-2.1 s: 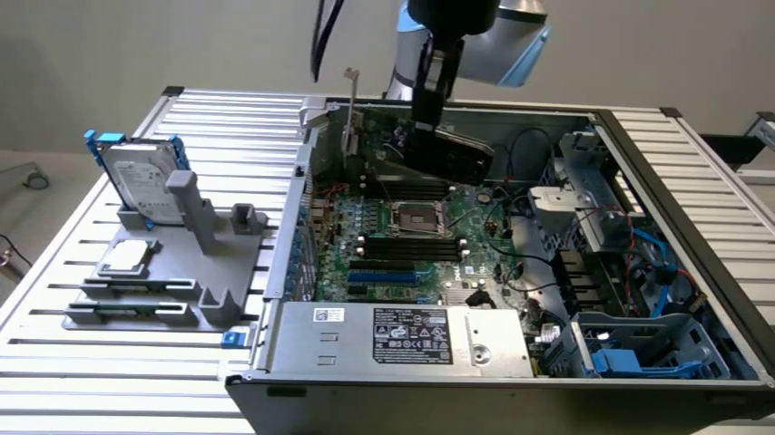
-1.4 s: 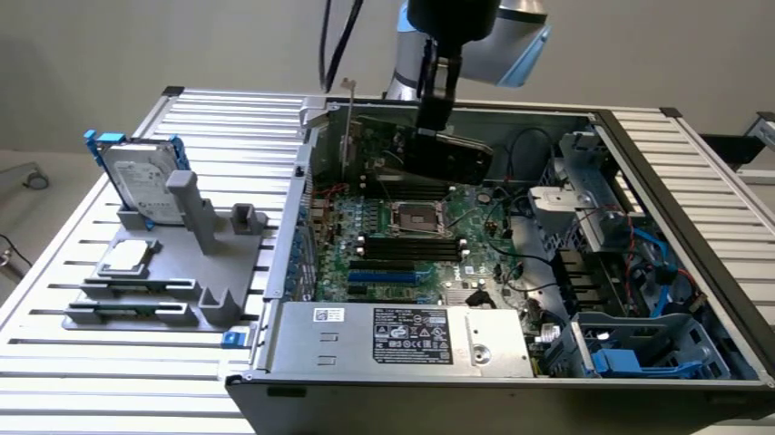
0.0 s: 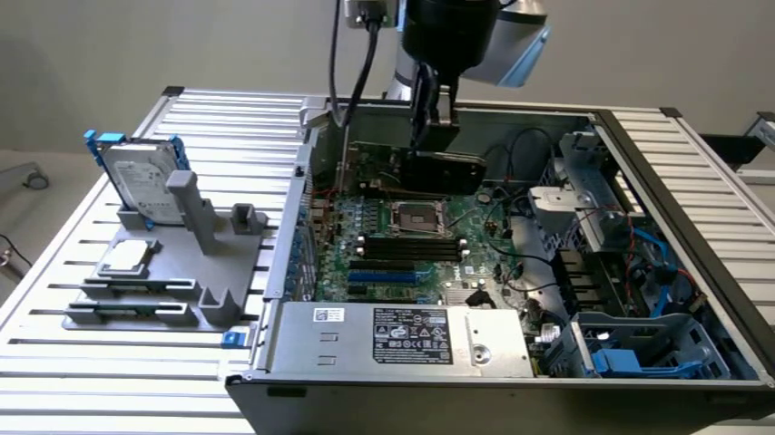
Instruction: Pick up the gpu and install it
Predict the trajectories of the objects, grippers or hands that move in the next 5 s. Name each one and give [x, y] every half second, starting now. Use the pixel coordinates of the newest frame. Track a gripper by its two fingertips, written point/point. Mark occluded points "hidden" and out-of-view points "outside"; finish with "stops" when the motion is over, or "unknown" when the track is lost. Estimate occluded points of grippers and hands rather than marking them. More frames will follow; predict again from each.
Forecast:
graphics card with black cooler: [414, 168] [412, 181] [408, 192] [404, 201] [400, 207] [396, 214] [392, 221] [390, 227] [389, 232] [387, 237] [386, 243]
gripper: [417, 158]/[419, 167] [415, 171]/[417, 181] [412, 182]/[413, 192] [406, 191]/[407, 201] [396, 198]/[397, 209] [393, 204]/[394, 214] [392, 208]/[394, 219] [391, 212]/[393, 222] [391, 219]/[393, 230] [389, 226]/[390, 237] [388, 232]/[389, 243]

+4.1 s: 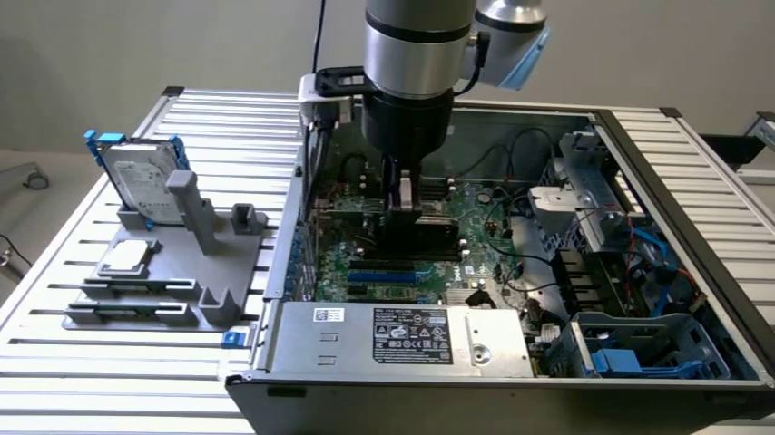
graphics card with black cooler: [389, 233] [387, 238] [385, 244] [384, 249] [382, 254] [380, 257] stops
gripper: [391, 220]/[392, 231] [389, 227]/[390, 238] [388, 233]/[389, 244] [387, 238]/[388, 249] [386, 242]/[387, 253] [386, 246]/[386, 257] stops

